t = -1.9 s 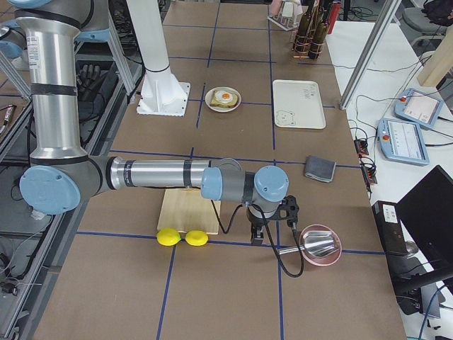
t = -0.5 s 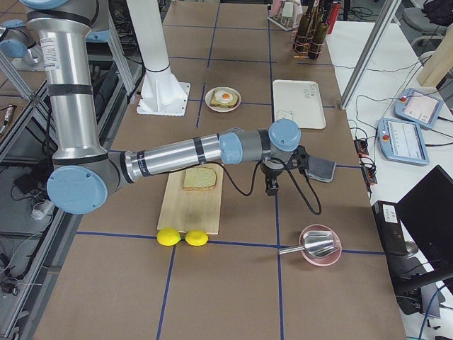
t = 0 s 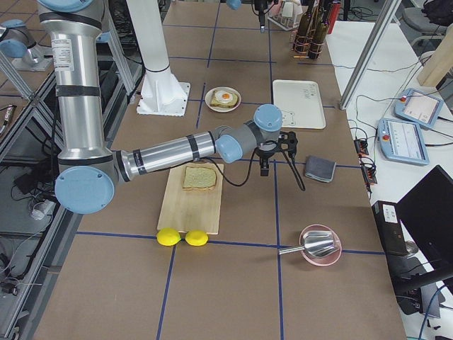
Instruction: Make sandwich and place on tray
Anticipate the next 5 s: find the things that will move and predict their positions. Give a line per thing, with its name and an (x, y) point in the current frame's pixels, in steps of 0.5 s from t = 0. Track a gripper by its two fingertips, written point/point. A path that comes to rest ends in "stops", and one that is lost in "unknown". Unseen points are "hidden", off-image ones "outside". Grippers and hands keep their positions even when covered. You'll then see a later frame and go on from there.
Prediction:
robot's left gripper: (260, 30)/(261, 33) (253, 47)/(255, 51) (247, 54)/(249, 58) stops
robot's right gripper: (263, 152)/(263, 173) (240, 161)/(239, 181) (216, 163)/(214, 182) (207, 171)/(205, 190) (203, 177)/(202, 193) (198, 181)/(197, 192) (196, 183)/(195, 193) (195, 188)/(195, 189) (197, 182)/(197, 183) (203, 165)/(203, 166) (226, 127)/(226, 128)

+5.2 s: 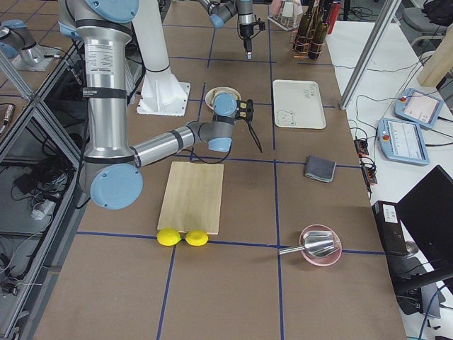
robot's left gripper: (246, 56)/(248, 60) (246, 56)/(248, 60) (246, 56)/(248, 60) (246, 57)/(248, 60) (245, 57)/(247, 61) (237, 66)/(238, 71) (226, 77)/(227, 82) (221, 83)/(221, 88) (220, 87)/(220, 91) stops
robot's right gripper: (230, 114)/(230, 115) (228, 95)/(228, 95) (222, 92)/(222, 92) (222, 95)/(221, 97) (232, 87)/(231, 100) (245, 91)/(246, 106) (247, 103)/(251, 116) (252, 120)/(258, 135) (255, 139)/(262, 156) (254, 158)/(263, 177) (254, 180)/(263, 201)

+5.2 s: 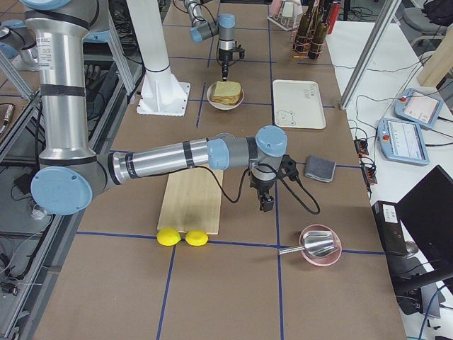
plain bread slice: (226, 89) (239, 81) (256, 80) (275, 83) (292, 85) (295, 88) (298, 91) stops
white plate with egg toast: (225, 95) (237, 88) (254, 87) (273, 89) (290, 92) (293, 95) (296, 98) stops
robot's left gripper: (223, 84)/(223, 84) (233, 77)/(233, 77) (242, 79)/(243, 79) (256, 83)/(256, 83) (275, 88)/(276, 88) (282, 91)/(282, 91) (281, 94)/(282, 94) (276, 91)/(281, 91) (266, 80)/(270, 80) (257, 58)/(263, 61) (263, 38)/(266, 44)
robot's right gripper: (253, 187)/(262, 208) (249, 193)/(257, 215) (246, 194)/(253, 217) (247, 200)/(251, 224) (248, 206)/(250, 230) (248, 207)/(250, 231) (248, 207)/(251, 231) (249, 206)/(252, 230) (250, 206)/(252, 230) (251, 208)/(253, 233) (251, 211)/(252, 237)

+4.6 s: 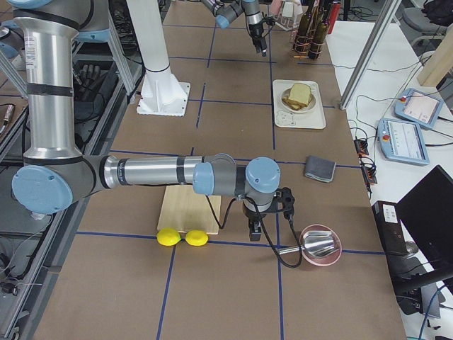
robot's left gripper: (258, 54)/(263, 57) (267, 30)/(268, 37) (269, 4)/(267, 13) outside outside stops

